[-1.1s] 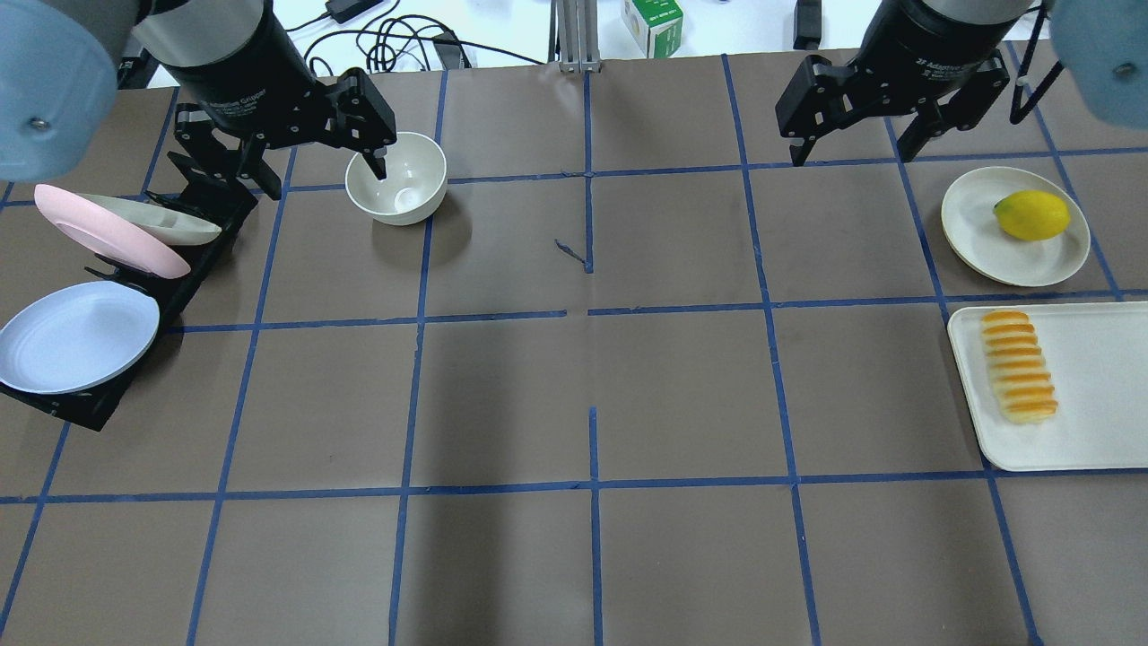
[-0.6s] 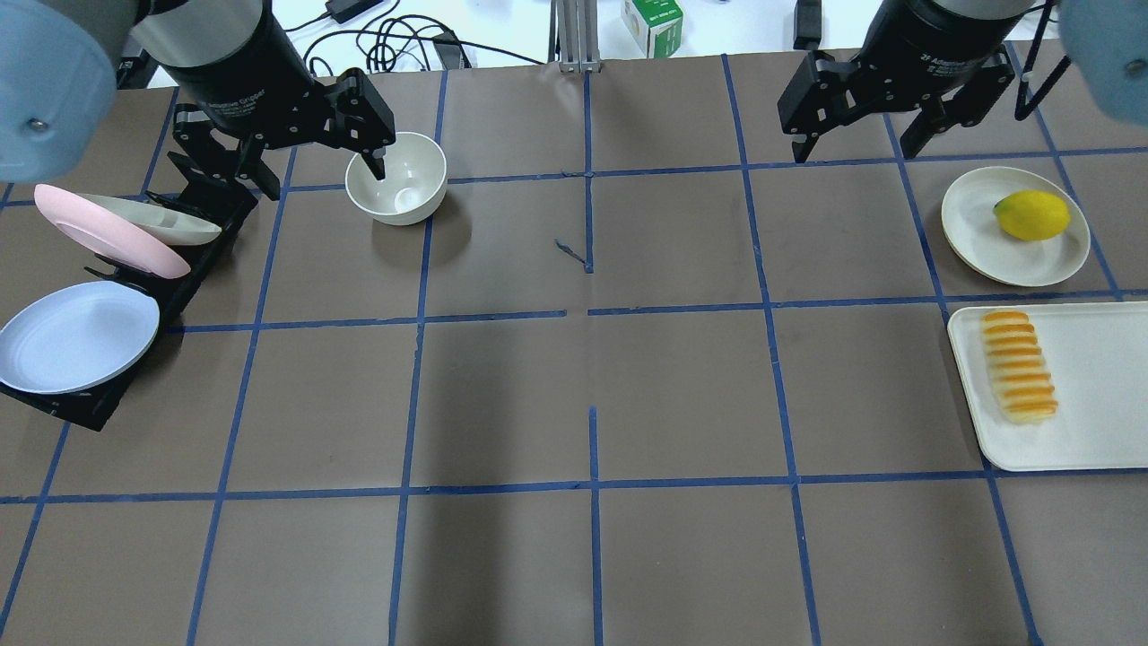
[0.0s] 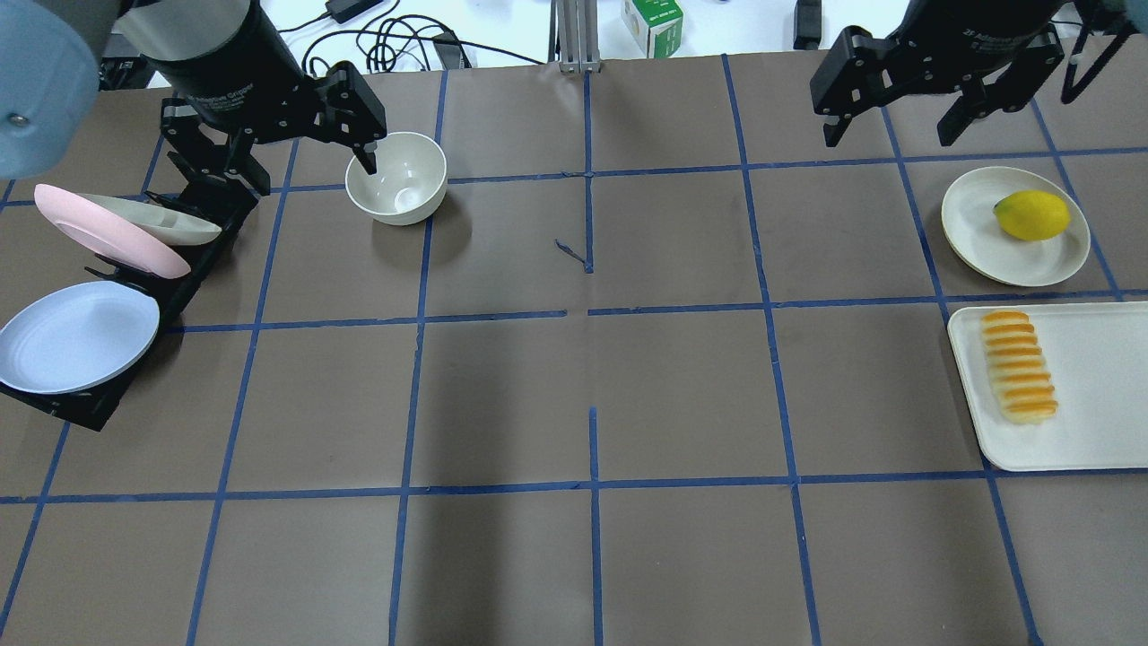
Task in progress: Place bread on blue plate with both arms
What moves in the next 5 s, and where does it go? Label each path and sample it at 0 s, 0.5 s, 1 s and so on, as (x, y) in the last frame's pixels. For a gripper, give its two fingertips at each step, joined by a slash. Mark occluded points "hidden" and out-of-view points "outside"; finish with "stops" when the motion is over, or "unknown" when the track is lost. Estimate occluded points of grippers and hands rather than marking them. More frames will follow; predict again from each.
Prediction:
blue plate: (77, 337) (77, 337) (77, 337) (77, 337) (77, 337) (77, 337) (73, 341) (69, 346) (57, 349) (47, 349) (135, 316)
striped bread loaf: (1019, 366) (1019, 366) (1019, 366) (1019, 366) (1019, 366) (1019, 367) (1018, 370) (1016, 374) (1017, 370) (1018, 355) (1012, 329)
robot's left gripper: (267, 186)/(364, 166) (67, 207)/(163, 166) outside/(27, 242) outside outside/(14, 331) outside/(20, 358) (2, 379)/(3, 378) outside outside outside (19, 346)/(19, 346)
robot's right gripper: (830, 140)/(934, 140) (844, 205)/(946, 206) (913, 265)/(1010, 265) (973, 323)/(1053, 321) (989, 351)/(1061, 351) (979, 355)/(1046, 357) (971, 358)/(1032, 361) (996, 368)/(1011, 368) (1009, 364)/(1016, 364) (1008, 349)/(1016, 349) (1003, 320)/(1011, 320)

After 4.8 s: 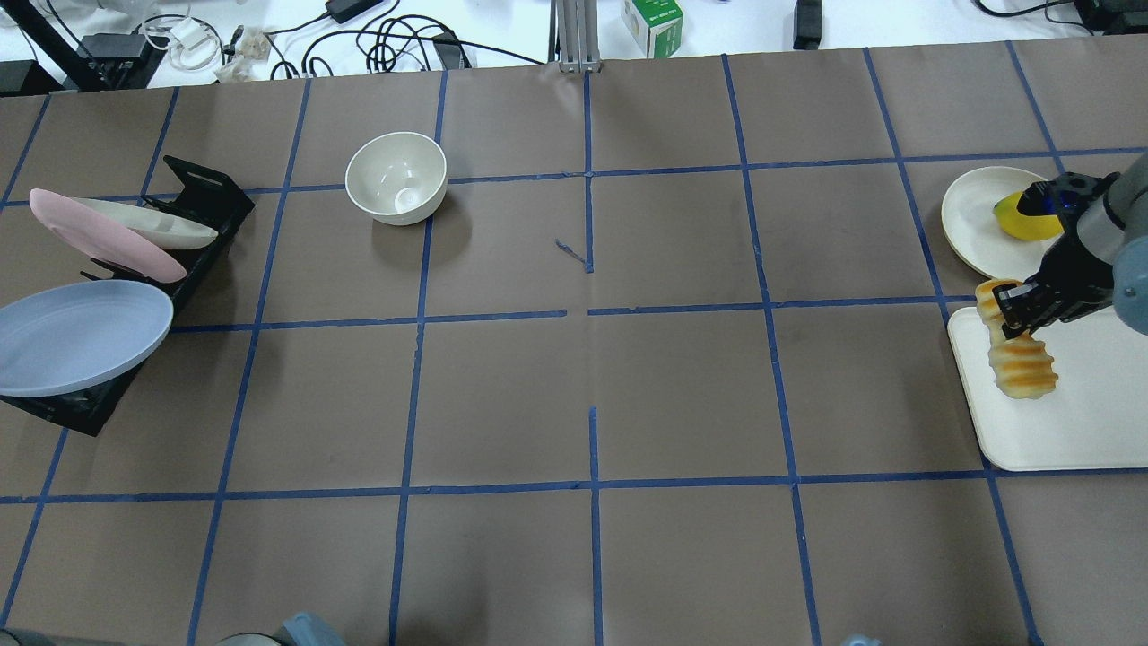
blue plate: (75, 339) (251, 276) (428, 236) (500, 272) (571, 309) (581, 314) stops
striped bread loaf: (1015, 341) (1005, 307) (984, 282) (890, 278) (797, 275) (704, 294) (619, 322) (591, 330) stops
robot's left gripper: outside (160, 297)/(160, 297) (351, 246)/(351, 246) (480, 282)/(480, 282) (509, 315)/(518, 313) (463, 257)/(518, 252) (406, 204)/(487, 198) (338, 215)/(431, 208) (275, 223)/(370, 217) (261, 212)/(354, 208) (266, 205)/(359, 204)
robot's right gripper: (1008, 334)/(1015, 334) (999, 298)/(1007, 298) (976, 270)/(983, 269) (882, 248)/(889, 247) (792, 252)/(799, 252) (707, 268)/(714, 268) (608, 301)/(615, 302) (588, 315)/(595, 317) (565, 293)/(618, 309) (662, 227)/(732, 235) (758, 217)/(841, 215)

